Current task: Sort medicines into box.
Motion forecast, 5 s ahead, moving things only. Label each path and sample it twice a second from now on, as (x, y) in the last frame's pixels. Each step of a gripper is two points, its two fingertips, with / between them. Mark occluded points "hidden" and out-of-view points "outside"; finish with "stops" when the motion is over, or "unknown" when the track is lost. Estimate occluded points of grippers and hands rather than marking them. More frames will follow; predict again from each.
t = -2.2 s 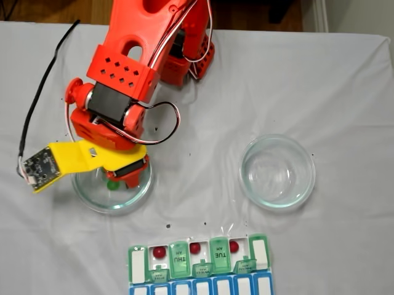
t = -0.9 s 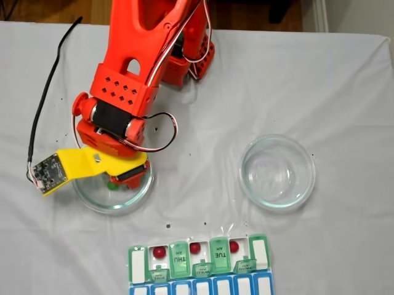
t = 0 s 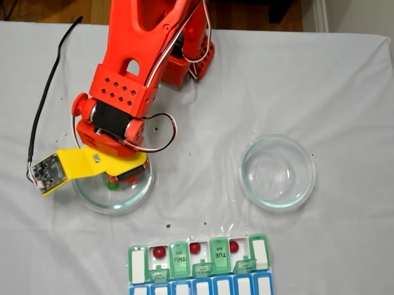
green round pill: hidden (113, 193) (203, 222) (235, 235) (238, 244) (239, 251) stops
gripper: (124, 168)/(127, 174) (114, 179)/(117, 186) (207, 230)/(212, 236) (233, 232)/(238, 239) (236, 244)/(240, 250) (239, 251)/(251, 267) (226, 236)/(228, 238) (146, 192)/(146, 193) (123, 182)/(127, 193) (120, 176)/(123, 191) (116, 179)/(120, 193)

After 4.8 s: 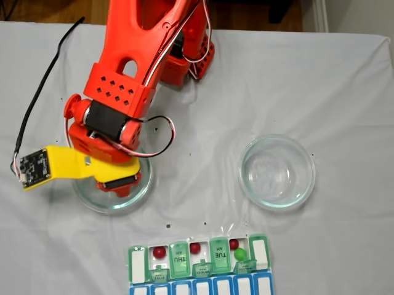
green round pill: hidden hidden hidden hidden hidden hidden hidden hidden hidden (113, 212) (193, 236)
gripper: (119, 177)/(122, 191) (115, 181)/(121, 194) (108, 179)/(120, 191) (105, 180)/(122, 196) (106, 184)/(124, 199) (106, 185)/(123, 198) (110, 186)/(123, 197) (109, 190)/(114, 194) (111, 187)/(115, 192) (117, 219)/(121, 225) (190, 234)/(193, 241)

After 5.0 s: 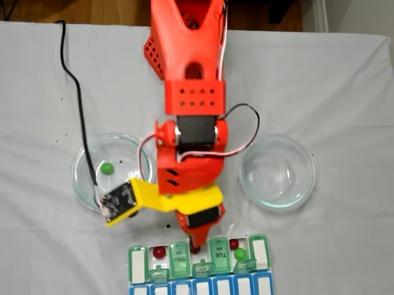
green round pill: (193, 236) (199, 248) (201, 255) stops
gripper: (190, 234)/(193, 241) (196, 248)/(199, 254) (195, 247)/(204, 268) (183, 229)/(184, 231) (132, 177)/(132, 177) (100, 168)/(100, 168) (103, 157)/(105, 174) (102, 164)/(102, 181) (103, 161)/(104, 178) (106, 157)/(107, 175) (109, 156)/(107, 173)

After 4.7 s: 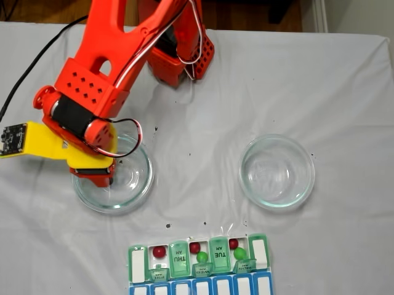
gripper: (107, 156)/(106, 174) (111, 154)/(108, 172) (109, 153)/(106, 172) (104, 155)/(102, 174) (100, 157)/(100, 171) (99, 158)/(99, 165) (116, 181)/(116, 188) (151, 241)/(153, 249) (151, 250)/(153, 257) (160, 251)/(162, 258) (153, 261)/(155, 269)

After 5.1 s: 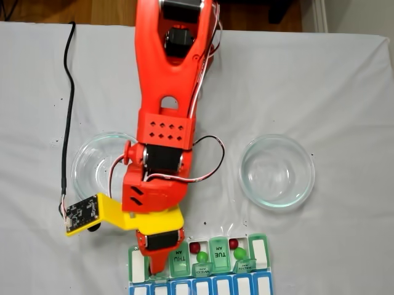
green MON lid: (245, 266) (245, 266) (245, 266) (245, 266) (245, 266) (244, 263) (242, 257) (241, 254) stops
gripper: (152, 263)/(154, 272) (152, 262)/(156, 279) (183, 241)/(183, 241) (241, 268)/(241, 268) (262, 282)/(262, 282) (242, 270)/(242, 270) (240, 249)/(240, 249) (243, 242)/(243, 242) (239, 226)/(239, 226) (236, 227)/(236, 227) (216, 272)/(216, 272)

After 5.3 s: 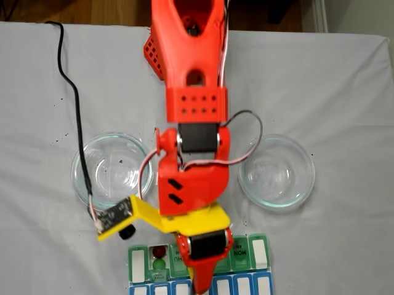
green FRI lid: (159, 275) (159, 275) (159, 275) (159, 275) (159, 275) (159, 275) (159, 275) (159, 269) (159, 262) stops
gripper: (199, 293)/(199, 293) (199, 263)/(199, 263) (201, 251)/(201, 251) (203, 239)/(203, 239) (201, 246)/(201, 246) (164, 279)/(164, 279) (150, 286)/(150, 286) (159, 268)/(159, 268) (160, 253)/(160, 253) (155, 246)/(155, 246) (157, 246)/(157, 246)

